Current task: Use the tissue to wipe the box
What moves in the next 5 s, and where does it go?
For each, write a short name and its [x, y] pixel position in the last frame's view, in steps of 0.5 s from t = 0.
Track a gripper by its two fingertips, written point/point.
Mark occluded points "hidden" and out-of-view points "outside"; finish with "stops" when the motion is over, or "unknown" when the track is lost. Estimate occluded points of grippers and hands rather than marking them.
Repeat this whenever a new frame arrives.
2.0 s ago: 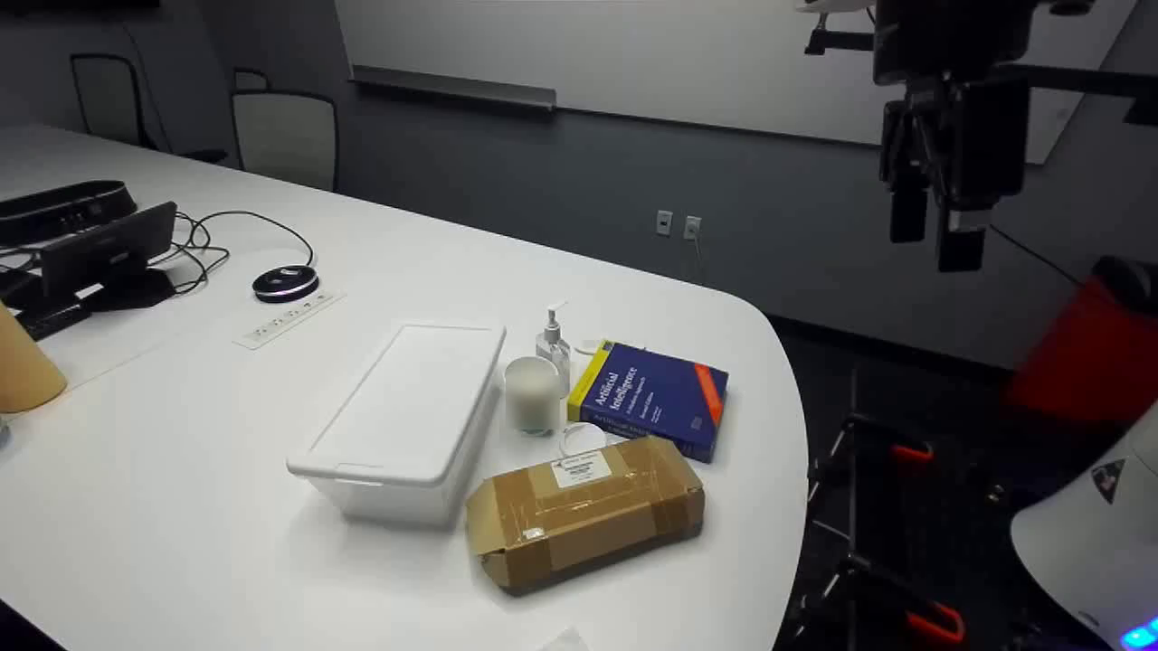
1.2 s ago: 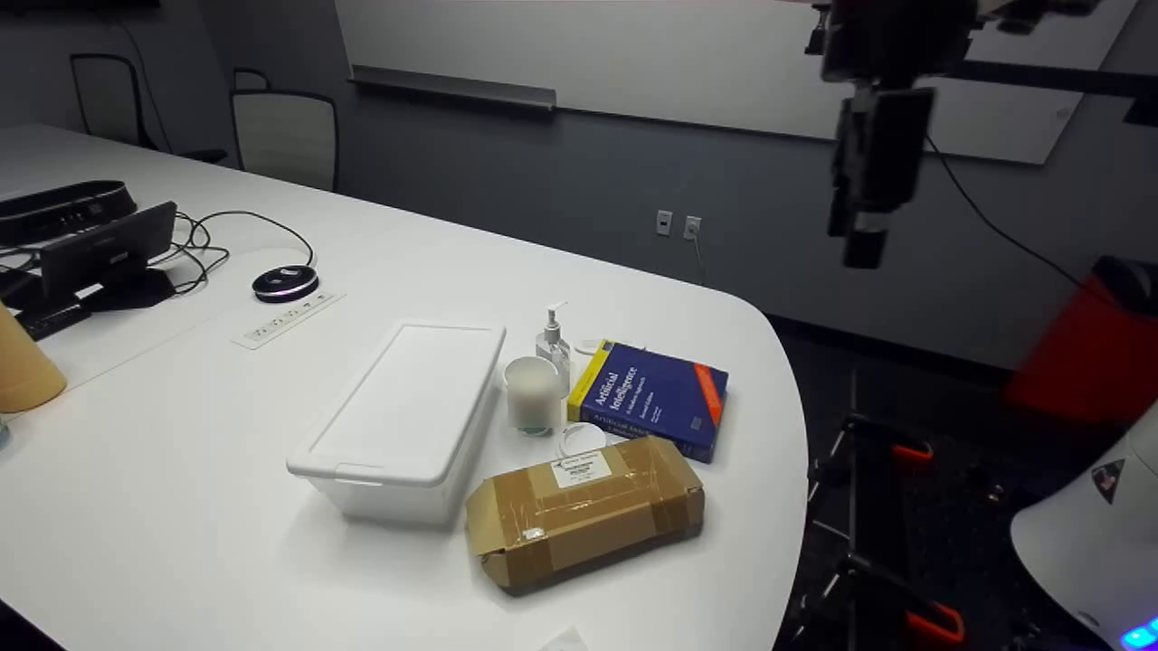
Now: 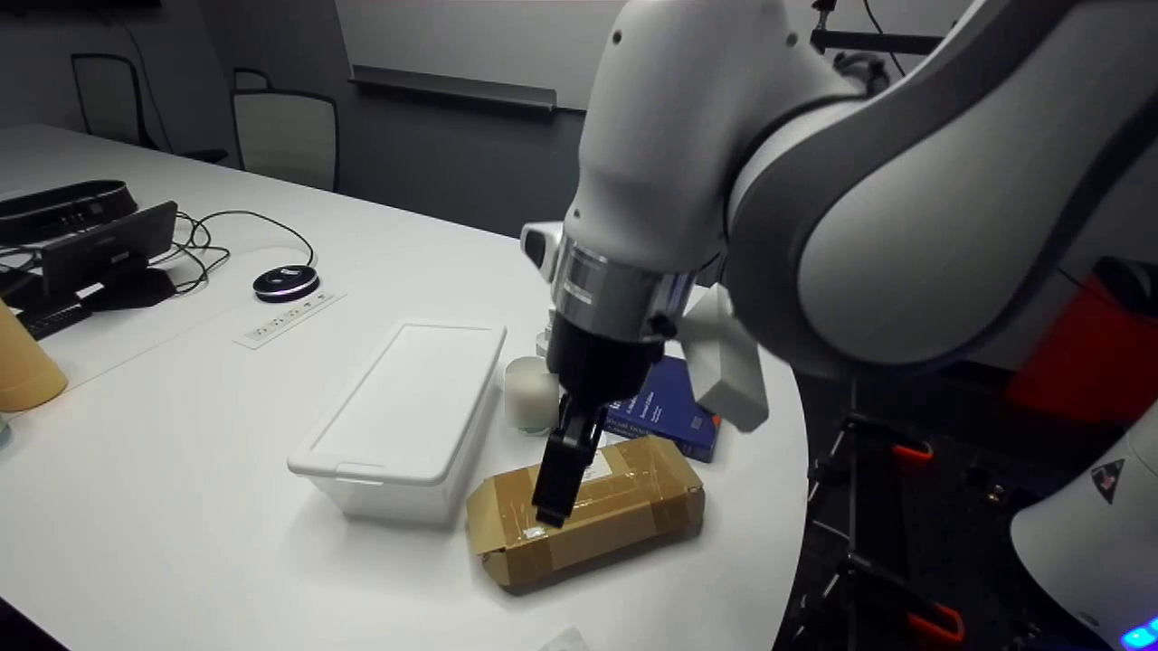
white tissue: [565, 644] [565, 644] [565, 644] hidden hidden hidden hidden hidden hidden hidden [503, 566]
gripper: [574, 437]/[550, 512] [561, 526]/[538, 615] [586, 593]/outside [603, 649]/outside outside outside outside outside outside outside [534, 560]/[532, 568]

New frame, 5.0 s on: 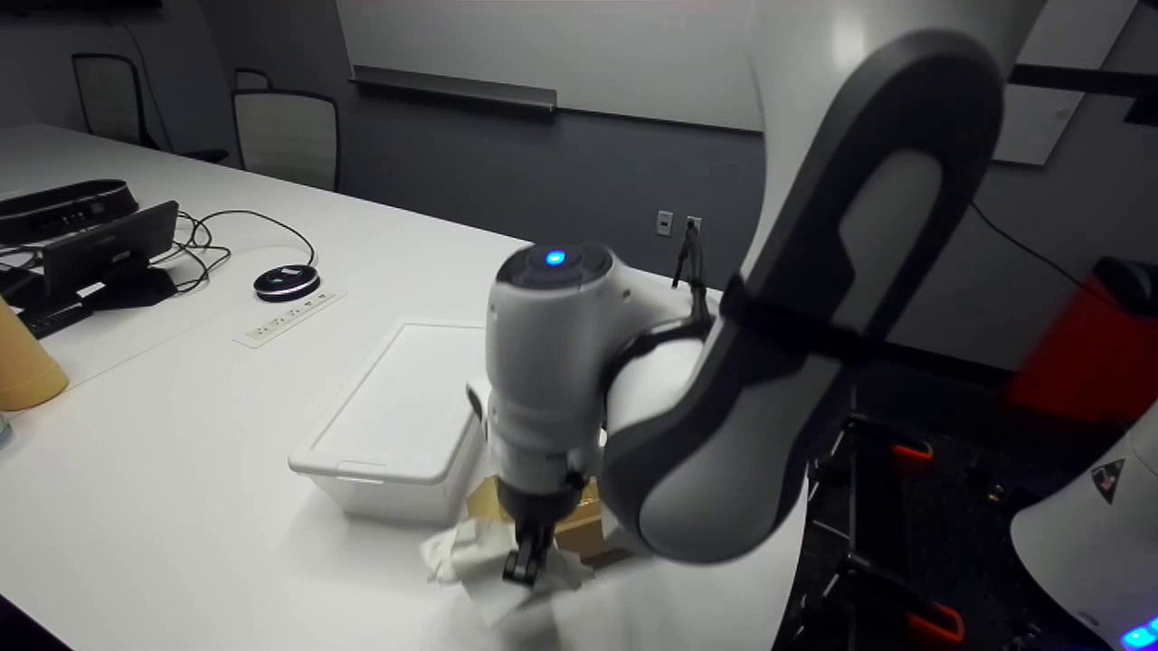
white tissue: [503, 566] [539, 464] [550, 467] [559, 490] [554, 491] [548, 491] [543, 490] [561, 475] [571, 488] [555, 499] [545, 498]
brown cardboard box: [584, 514] [584, 514] [584, 514] [584, 514] [584, 515] [584, 516] [584, 517] [591, 514] [600, 529] [591, 547] [584, 559]
gripper: [534, 560]/[532, 568] [567, 461]/[564, 467] [578, 471]/[575, 476] [585, 496]/[582, 501] [585, 492]/[581, 496] [583, 488]/[580, 492] [567, 495]/[564, 500] [581, 480]/[579, 485] [596, 490]/[592, 495] [575, 523]/[571, 528] [564, 505]/[560, 509]

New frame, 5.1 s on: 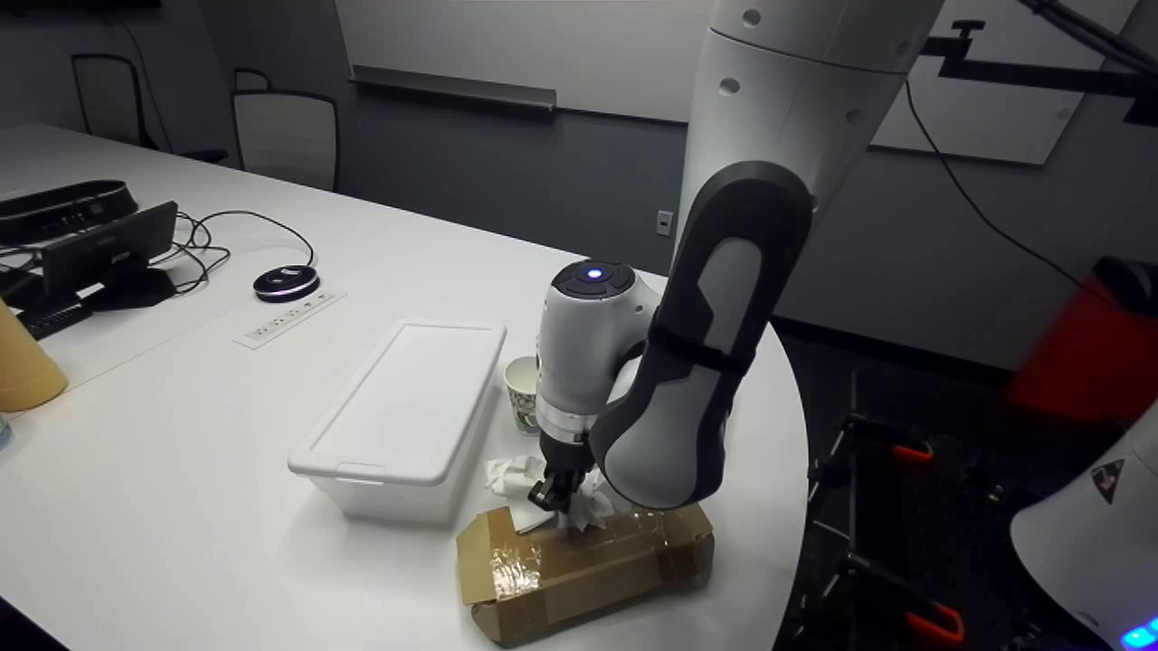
white tissue: [546, 494] [555, 491] [565, 532] [543, 552] [522, 548] [532, 546] [541, 544] [533, 559] [503, 594] [499, 635] hidden
gripper: [564, 500]/[561, 505] [578, 491]/[575, 496] [590, 529]/[587, 535] [569, 551]/[567, 557] [546, 548]/[543, 553] [550, 518]/[547, 523] [583, 524]/[581, 530] [563, 543]/[561, 549] [533, 580]/[531, 587] outside outside

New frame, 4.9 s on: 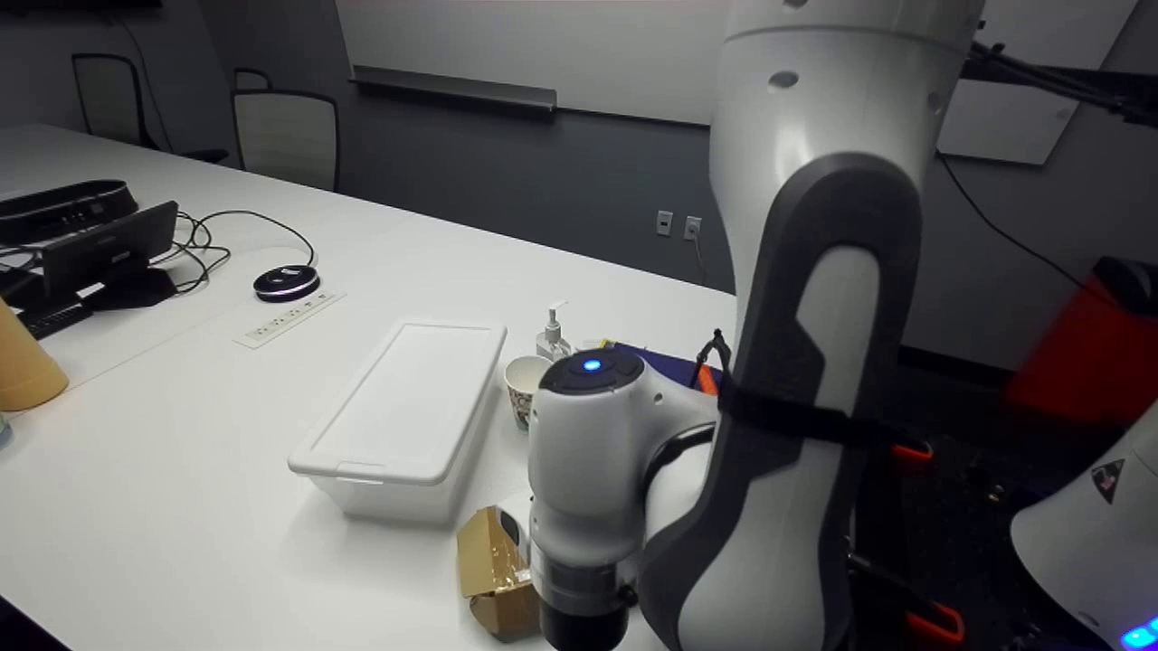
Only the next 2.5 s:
gripper: outside outside outside [553, 595]/outside [584, 500]/[571, 571] [606, 458]/[587, 522]

